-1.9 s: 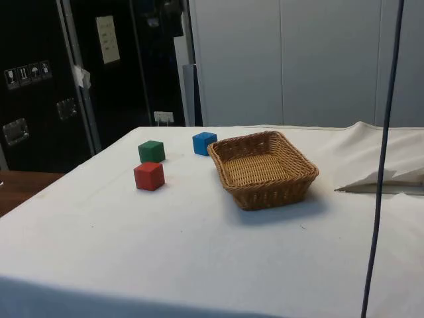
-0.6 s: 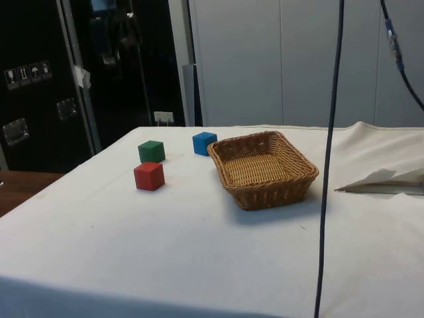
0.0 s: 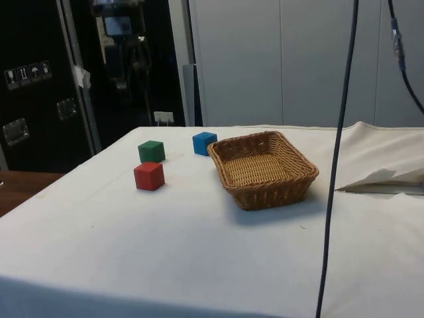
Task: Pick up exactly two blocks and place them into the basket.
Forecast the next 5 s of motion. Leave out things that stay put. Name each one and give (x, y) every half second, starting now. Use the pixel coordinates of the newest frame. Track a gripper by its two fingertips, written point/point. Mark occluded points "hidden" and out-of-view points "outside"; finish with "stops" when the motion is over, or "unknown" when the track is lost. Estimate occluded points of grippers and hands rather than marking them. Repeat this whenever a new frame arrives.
red cube: (149, 176) (149, 176) (149, 176) (149, 176) (149, 176) (148, 177) (147, 177) (152, 161) (165, 142) (183, 128) (205, 120)
black robot gripper: (125, 102)/(145, 91) (129, 124)/(148, 112) (131, 146)/(151, 133) (132, 167)/(153, 153) (138, 181)/(157, 166) (140, 182)/(156, 170) (143, 183)/(154, 174) (148, 166)/(158, 157) (161, 146)/(170, 138) (179, 132)/(186, 125) (202, 124)/(208, 117)

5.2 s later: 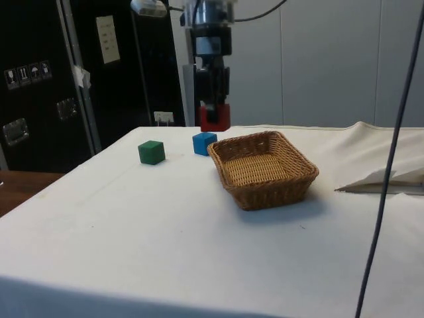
red cube: (215, 118) (233, 125) (242, 137) (255, 154) (260, 171) stops
black robot gripper: (213, 122)/(217, 115) (231, 129)/(235, 121) (241, 142)/(244, 134) (255, 161)/(256, 152) (260, 178)/(260, 168) (257, 178)/(259, 166) (254, 174)/(257, 159) (244, 155)/(249, 142) (230, 127)/(237, 119) (205, 115)/(215, 107) (186, 117)/(198, 109)

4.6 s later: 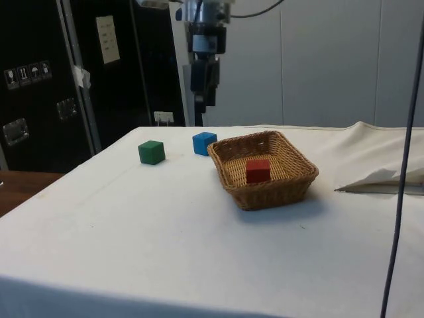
black robot gripper: (200, 112)/(211, 105) (183, 119)/(194, 110) (168, 124)/(180, 115) (161, 130)/(175, 121) (155, 142)/(168, 131) (150, 146)/(163, 135) (146, 146)/(160, 135) (143, 146)/(156, 139) (140, 136)/(155, 130) (137, 135)/(153, 129) (136, 144)/(151, 138)

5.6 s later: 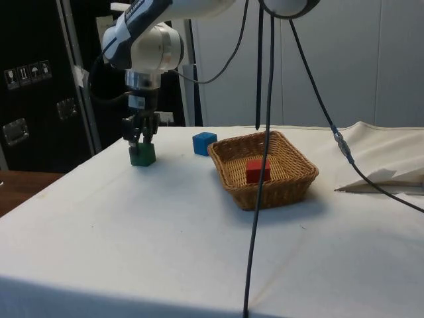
green cube: (142, 154) (142, 147) (143, 129) (149, 113) (157, 98) (165, 86) (171, 76) (171, 81) (178, 82) (194, 85) (209, 100)
black robot gripper: (134, 154)/(147, 147) (134, 147)/(147, 140) (136, 130)/(148, 124) (141, 113)/(153, 108) (149, 96)/(161, 92) (158, 84)/(170, 80) (164, 74)/(176, 72) (165, 79)/(175, 76) (173, 79)/(182, 77) (189, 83)/(197, 79) (205, 98)/(212, 94)

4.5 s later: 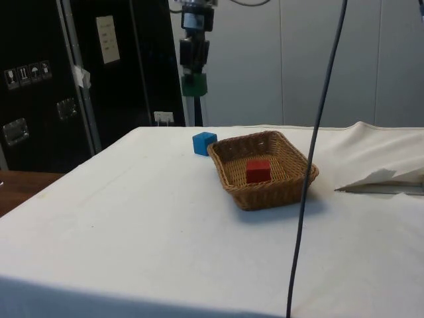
green cube: (194, 85) (209, 100) (227, 117) (245, 133) (258, 144) (263, 152) (259, 146) (263, 150) (266, 154) stops
black robot gripper: (189, 83)/(197, 79) (205, 98)/(212, 94) (223, 115)/(229, 111) (242, 131)/(247, 126) (255, 143)/(260, 137) (259, 151)/(264, 144) (255, 144)/(261, 139) (252, 141)/(259, 134) (247, 137)/(255, 128) (240, 129)/(246, 121) (226, 126)/(232, 118)

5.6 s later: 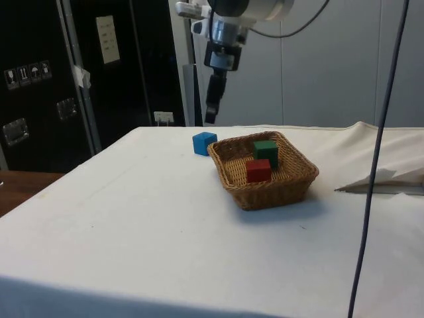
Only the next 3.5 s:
black robot gripper: (209, 123)/(215, 114) (192, 123)/(200, 115) (180, 124)/(192, 116) (172, 125)/(187, 117) (165, 126)/(182, 118) (158, 126)/(176, 119) (151, 127)/(170, 119) (144, 127)/(164, 119)

